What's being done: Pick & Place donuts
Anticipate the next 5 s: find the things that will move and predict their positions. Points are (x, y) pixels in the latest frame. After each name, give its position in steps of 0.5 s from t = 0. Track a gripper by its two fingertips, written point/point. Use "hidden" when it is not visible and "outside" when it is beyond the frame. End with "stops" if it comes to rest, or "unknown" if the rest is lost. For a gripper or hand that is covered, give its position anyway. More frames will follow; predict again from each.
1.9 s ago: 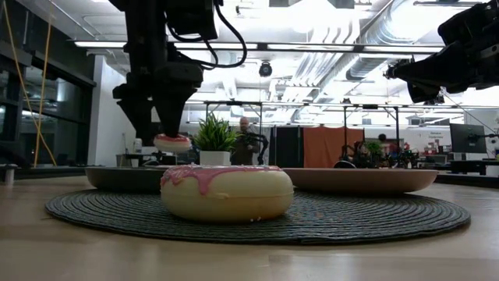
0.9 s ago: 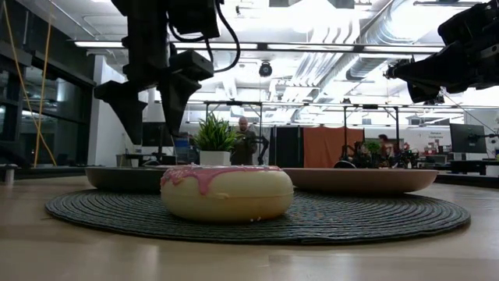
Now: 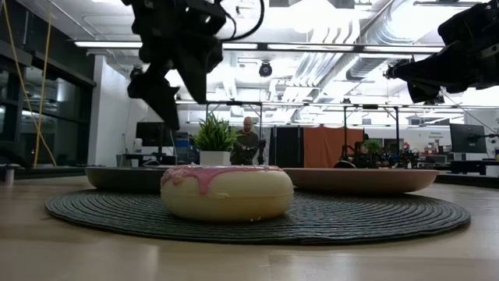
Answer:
pink frosted donut: (227, 193) (227, 193) (227, 193) (227, 193) (227, 193) (227, 193) (227, 193) (230, 192) (236, 191) (242, 190) (272, 168)
robot's left gripper: (177, 129)/(201, 106) (186, 103)/(200, 65) (197, 96)/(217, 33) (187, 118)/(214, 58) (167, 149)/(210, 111) (172, 175)/(222, 136) (179, 196)/(235, 155) (186, 192)/(243, 147) (194, 186)/(226, 160) (203, 179)/(218, 168) (226, 163)/(234, 156)

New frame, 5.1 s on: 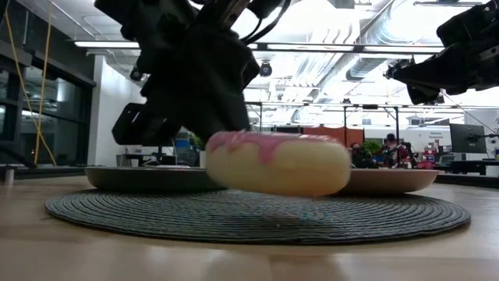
pink frosted donut: (278, 163) (296, 146) (315, 129) (323, 154) (321, 167) (315, 172) stops
robot's left gripper: (236, 155)/(245, 147) (318, 95)/(325, 86) (306, 115)/(311, 110) (300, 154)/(305, 151) (295, 165)/(306, 157) (286, 170)/(305, 158) (275, 146)/(292, 137) (217, 133)/(233, 132) (177, 131)/(192, 127) (149, 156)/(164, 149) (144, 163)/(159, 156)

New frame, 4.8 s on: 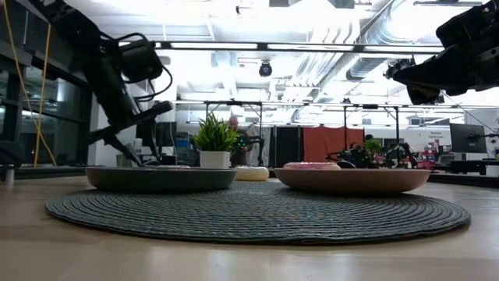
white donut with chocolate stripes: (173, 173) (173, 173) (173, 173) (173, 173) (173, 173) (174, 173) (175, 173) (175, 173) (179, 170) (183, 167) (193, 149)
robot's left gripper: (142, 164)/(157, 157) (141, 167)/(155, 160) (149, 162)/(164, 153) (139, 170)/(162, 156) (143, 176)/(164, 160) (151, 180)/(171, 163) (154, 182)/(174, 166) (154, 182)/(170, 170) (157, 180)/(168, 172) (165, 175)/(173, 169) (180, 154)/(187, 147)

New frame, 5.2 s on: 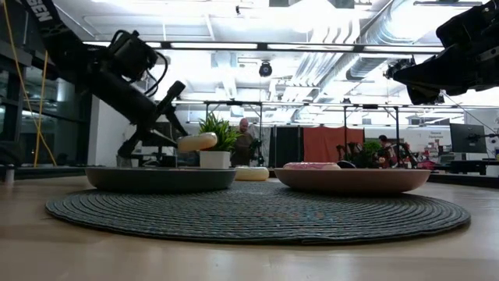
white donut with chocolate stripes: (197, 142) (226, 115) (276, 106) (296, 112) (315, 119) (336, 129) (349, 143) (340, 155) (340, 162) stops
robot's left gripper: (184, 148)/(190, 141) (213, 122)/(219, 113) (262, 115)/(269, 105) (295, 120)/(305, 109) (284, 134)/(295, 124) (314, 135)/(326, 125) (317, 149)/(330, 140) (308, 153)/(328, 141) (310, 151)/(336, 135) (308, 151)/(334, 136) (293, 133)/(316, 121)

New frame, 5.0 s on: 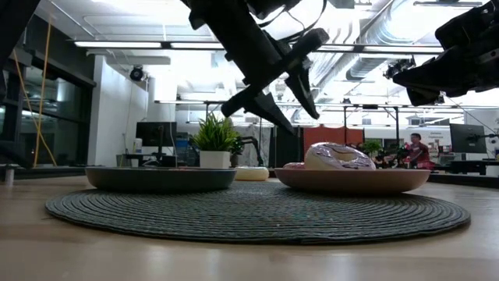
pale yellow donut: (250, 173) (250, 173) (250, 173) (250, 173) (250, 173) (250, 173) (253, 173) (256, 173) (260, 166) (264, 158) (278, 126)
robot's left gripper: (292, 132)/(314, 120) (276, 139)/(294, 128) (245, 147)/(261, 139) (230, 151)/(246, 146) (225, 160)/(242, 156) (228, 172)/(244, 168) (234, 176)/(250, 171) (237, 177)/(253, 171) (243, 175)/(250, 173) (253, 160)/(257, 158) (265, 132)/(270, 129)

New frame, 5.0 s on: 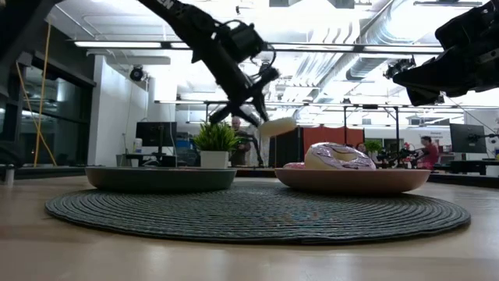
pale yellow donut: (278, 126) (302, 101) (332, 113) (349, 141) (355, 158) (356, 162) stops
robot's left gripper: (265, 132)/(270, 129) (291, 109)/(295, 105) (318, 120)/(323, 116) (333, 144)/(339, 140) (337, 148)/(351, 140) (335, 130)/(348, 122) (300, 47)/(304, 34) (220, 28)/(217, 11) (162, 36)/(157, 19) (142, 41)/(135, 23) (134, 40)/(125, 21)

